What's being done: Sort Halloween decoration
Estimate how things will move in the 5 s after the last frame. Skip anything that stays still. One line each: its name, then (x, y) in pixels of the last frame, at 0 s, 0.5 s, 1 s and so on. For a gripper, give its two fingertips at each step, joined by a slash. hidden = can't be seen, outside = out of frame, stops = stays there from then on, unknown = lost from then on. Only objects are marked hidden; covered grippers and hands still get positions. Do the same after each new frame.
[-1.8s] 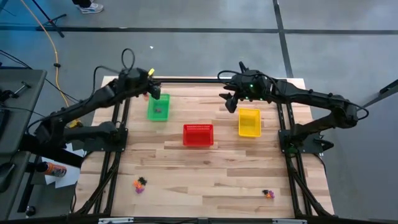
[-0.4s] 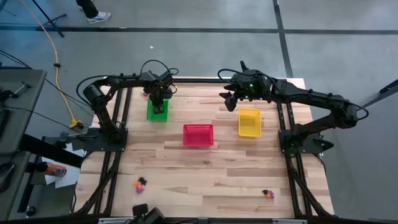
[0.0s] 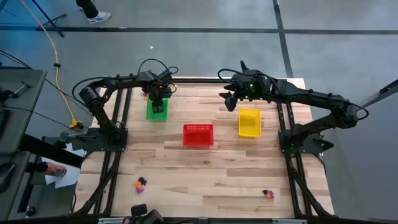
orange toy spider: (269, 195) (269, 195) (269, 195) (269, 195) (269, 195) (269, 195) hidden hidden hidden (274, 208) (274, 209)
robot's left gripper: (158, 99)/(159, 104) (169, 85)/(172, 90) (175, 92)/(176, 99) (177, 97)/(177, 105) (176, 93)/(177, 101) (176, 93)/(177, 101) (176, 93)/(177, 101) (176, 92)/(177, 100) (175, 91)/(177, 99) stops
robot's right gripper: (220, 94)/(224, 88) (220, 94)/(224, 88) (218, 100)/(221, 94) (215, 101)/(217, 93) (223, 120)/(225, 114) (252, 167)/(256, 161) (269, 204)/(274, 196) (274, 200)/(278, 193) (272, 199)/(276, 192) (271, 197)/(275, 190) (275, 192)/(275, 191)

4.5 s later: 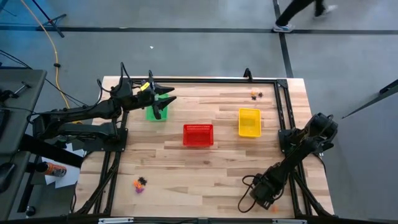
purple toy spider: hidden hidden hidden (213, 121) (206, 105) (204, 105) (195, 103) stops
robot's left gripper: (175, 89)/(177, 96) (175, 89)/(177, 96) (175, 88)/(177, 96) (175, 89)/(177, 96) (179, 96)/(179, 103) (183, 99)/(183, 106) (196, 101)/(195, 110) (196, 102)/(195, 108) (195, 103)/(195, 107) stops
robot's right gripper: (271, 197)/(275, 190) (275, 192)/(275, 191) (255, 167)/(255, 167) (206, 118)/(206, 117) (203, 107)/(203, 106) (203, 106)/(203, 105) (192, 105)/(192, 104) stops

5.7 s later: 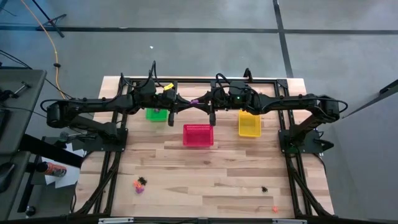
robot's left gripper: (195, 105)/(195, 105) (194, 104)/(194, 106) (189, 98)/(189, 104) (191, 97)/(191, 105) (193, 100)/(193, 108) (192, 102)/(192, 109) (193, 104)/(193, 108) (193, 100)/(193, 104) (191, 99)/(192, 104) (193, 101)/(193, 108) (194, 103)/(194, 108)

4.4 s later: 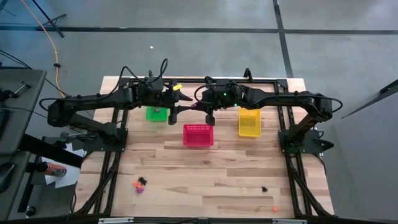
purple toy spider: (193, 106) (194, 105) (194, 105) (187, 97) (177, 87) hidden hidden hidden hidden hidden (161, 106)
robot's left gripper: (193, 101)/(193, 107) (194, 103)/(194, 108) (194, 104)/(194, 107) (194, 103)/(194, 103) (167, 80)/(167, 80) (157, 83)/(157, 83) (155, 85)/(155, 85) (162, 101)/(162, 101) (162, 105)/(162, 105) (162, 101)/(163, 104) (166, 84)/(169, 89)
robot's right gripper: (192, 107)/(192, 107) (192, 107)/(192, 107) (192, 107)/(192, 107) (193, 108)/(193, 105) (213, 96)/(215, 87) (218, 91)/(221, 82) stops

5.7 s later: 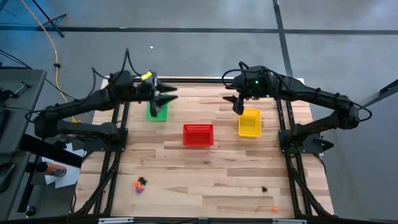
purple toy spider: hidden hidden hidden (145, 94) (145, 94) hidden hidden hidden hidden hidden (164, 88)
robot's left gripper: (177, 90)/(178, 97) (180, 98)/(180, 104) (159, 67)/(164, 70) (146, 71)/(151, 69) (142, 89)/(147, 86) (143, 98)/(147, 94) (145, 95)/(149, 91) (145, 93)/(146, 92) (146, 91)/(146, 91) (152, 73)/(152, 73) (169, 82)/(169, 82)

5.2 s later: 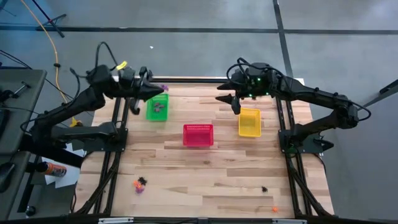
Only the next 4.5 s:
purple toy spider: (164, 88) (180, 98) (184, 95) (180, 83) hidden hidden hidden hidden hidden (160, 111)
robot's left gripper: (165, 90)/(165, 90) (186, 105)/(186, 105) (185, 104)/(185, 104) (179, 82)/(179, 82) (159, 93)/(159, 93) (159, 107)/(159, 107) (159, 111)/(159, 111) (158, 113)/(158, 113) (156, 112)/(157, 115) (159, 97)/(163, 103)
robot's right gripper: (216, 98)/(218, 89) (213, 108)/(212, 98) (212, 106)/(212, 96) (212, 106)/(212, 96) (212, 103)/(212, 93) (212, 101)/(213, 92) (212, 99)/(213, 89) stops

